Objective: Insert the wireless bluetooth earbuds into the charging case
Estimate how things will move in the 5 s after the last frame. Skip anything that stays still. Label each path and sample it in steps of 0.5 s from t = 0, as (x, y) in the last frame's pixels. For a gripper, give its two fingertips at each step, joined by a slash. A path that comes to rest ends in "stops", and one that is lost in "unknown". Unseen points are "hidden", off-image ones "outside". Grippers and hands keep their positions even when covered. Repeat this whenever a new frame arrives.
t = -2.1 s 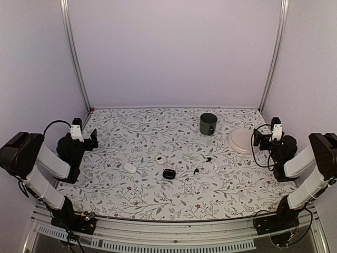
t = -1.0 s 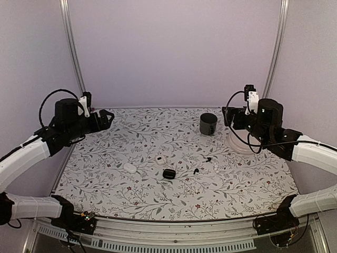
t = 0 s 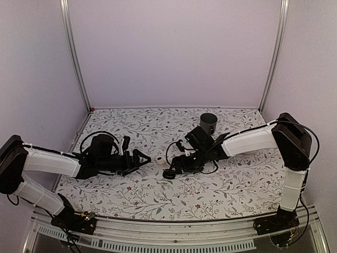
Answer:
black charging case: (169, 174) (169, 174) (169, 174) (167, 174) (166, 174) (165, 172) (165, 172) (165, 172) (164, 172) (165, 170) (168, 167)
robot's left gripper: (139, 167)/(150, 160) (137, 169)/(146, 164) (148, 176)/(151, 173) (155, 175)/(158, 172) (161, 179)/(162, 177) (163, 179)/(164, 177) (160, 180)/(161, 179) (146, 172)/(148, 169) (140, 171)/(143, 168) (143, 173)/(146, 169) (152, 166)/(156, 162)
robot's right gripper: (170, 172)/(185, 171) (166, 173)/(178, 174) (167, 172)/(176, 175) (167, 172)/(174, 175) (167, 173)/(173, 175) (167, 174)/(172, 176) (168, 173)/(175, 175) (162, 167)/(175, 164) (162, 175)/(174, 167) (163, 174)/(171, 169) (166, 171)/(173, 164)

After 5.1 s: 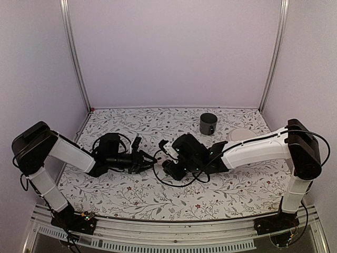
black charging case: (168, 167) (167, 166) (168, 161) (170, 156) (163, 140) (160, 130) (163, 132) (165, 134) (167, 135) (167, 133) (163, 129)
robot's left gripper: (154, 165)/(157, 162) (161, 167)/(164, 163) (166, 168)/(167, 167) (166, 157)/(166, 157) (160, 132)/(161, 132) (156, 130)/(157, 132) (160, 131)/(160, 133) (163, 134)/(163, 137) (164, 135)/(164, 137) (163, 133)/(163, 135) (160, 130)/(159, 132)
robot's right gripper: (166, 170)/(173, 163) (163, 169)/(170, 162) (165, 172)/(171, 164) (166, 164)/(181, 152) (180, 138)/(195, 138) (175, 136)/(186, 133) (170, 133)/(181, 129) (168, 130)/(180, 125) (169, 133)/(182, 126) (176, 127)/(191, 121) (178, 129)/(191, 125)

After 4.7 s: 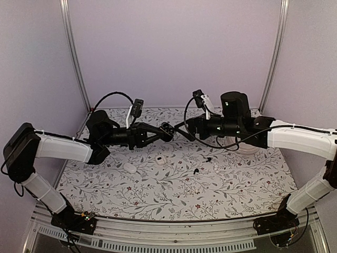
black charging case: (167, 132) (162, 126) (164, 126) (166, 128) (168, 131) (168, 129) (168, 129) (169, 130) (170, 132) (170, 133) (172, 135)
robot's left gripper: (163, 133)/(163, 135) (158, 126)/(158, 129) (161, 125)/(161, 128) (163, 128)/(163, 130) (164, 132)/(164, 134) (164, 130)/(164, 133) (165, 130)/(164, 132) (166, 131)/(165, 133) (166, 132)/(166, 134) (167, 134)/(166, 136) (168, 139)/(165, 144)
robot's right gripper: (177, 127)/(191, 122) (179, 130)/(188, 129) (169, 135)/(180, 129) (170, 127)/(182, 124) (174, 123)/(185, 121) (175, 130)/(183, 130) (174, 127)/(179, 127) (173, 128)/(177, 127) (174, 128)/(175, 128) (175, 129)/(176, 129) (178, 131)/(179, 130)

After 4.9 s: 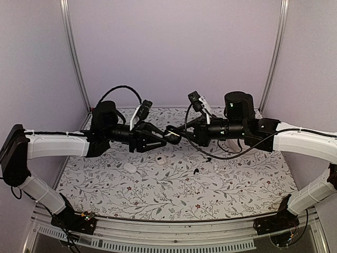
black charging case: (172, 135) (174, 133) (175, 132) (173, 132) (172, 132) (172, 133) (170, 139) (164, 147) (156, 139) (150, 133) (149, 132)
robot's left gripper: (168, 139)/(166, 144) (169, 137)/(166, 143) (171, 134)/(168, 138) (171, 137)/(168, 141) (169, 137)/(167, 140) (169, 138)/(167, 141) (168, 144)/(167, 148) (161, 153)/(162, 156) (149, 142)/(150, 145) (150, 137)/(151, 139) (147, 137)/(149, 140)
robot's right gripper: (177, 131)/(178, 130) (180, 128)/(181, 127) (180, 127)/(182, 126) (178, 128)/(179, 126) (176, 127)/(177, 125) (175, 129)/(177, 127) (174, 130)/(180, 123) (180, 135)/(191, 131) (195, 159)/(207, 160) (202, 158)/(210, 159) (195, 166)/(203, 167)

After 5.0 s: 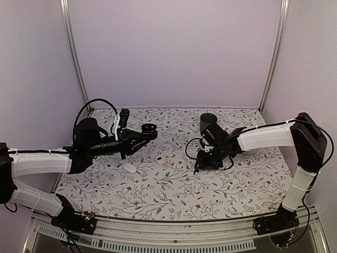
black charging case: (149, 132) (150, 132) (146, 128) (144, 129) (144, 129) (144, 129) (145, 129) (145, 131) (147, 135) (149, 141) (156, 138)
black earbud: (196, 171) (195, 171) (195, 171) (195, 171) (192, 170) (192, 170) (191, 170) (191, 170) (190, 169) (190, 161) (185, 141)
robot's left gripper: (147, 137)/(149, 140) (147, 138)/(149, 140) (144, 134)/(145, 136) (143, 134)/(144, 137) (143, 135)/(144, 137) (143, 134)/(144, 137) (143, 135)/(144, 137) (144, 136)/(145, 138) (145, 141)/(146, 143) (148, 146)/(149, 148) (155, 144)/(156, 147)
robot's right gripper: (196, 167)/(203, 168) (194, 169)/(200, 171) (195, 169)/(199, 170) (195, 170)/(199, 171) (191, 167)/(197, 169) (190, 167)/(195, 168) (189, 168)/(195, 168) (189, 168)/(194, 168) (189, 168)/(192, 167) (190, 157)/(193, 158) (190, 131)/(192, 132)

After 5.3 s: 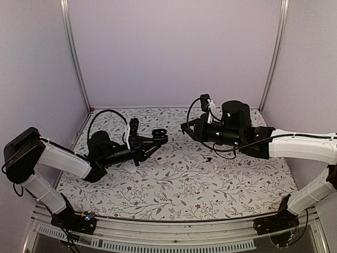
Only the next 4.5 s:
black charging case: (160, 137) (163, 129) (166, 125) (168, 122) stops
black earbud: (183, 131) (179, 118) (177, 117) (175, 116) stops
robot's left gripper: (159, 142)/(160, 145) (162, 134)/(164, 137) (165, 127)/(167, 130) (167, 127)/(169, 131) (168, 128)/(170, 132) (168, 128)/(170, 132) (168, 127)/(170, 131) (168, 127)/(170, 130) (168, 126)/(169, 129) (167, 125)/(168, 128)
robot's right gripper: (183, 126)/(185, 126) (179, 113)/(182, 113) (176, 112)/(178, 113) (175, 113)/(178, 113) (174, 112)/(177, 112) (174, 113)/(177, 112) (174, 113)/(177, 112) (174, 113)/(177, 112) (173, 113)/(176, 113) (171, 115)/(175, 115)

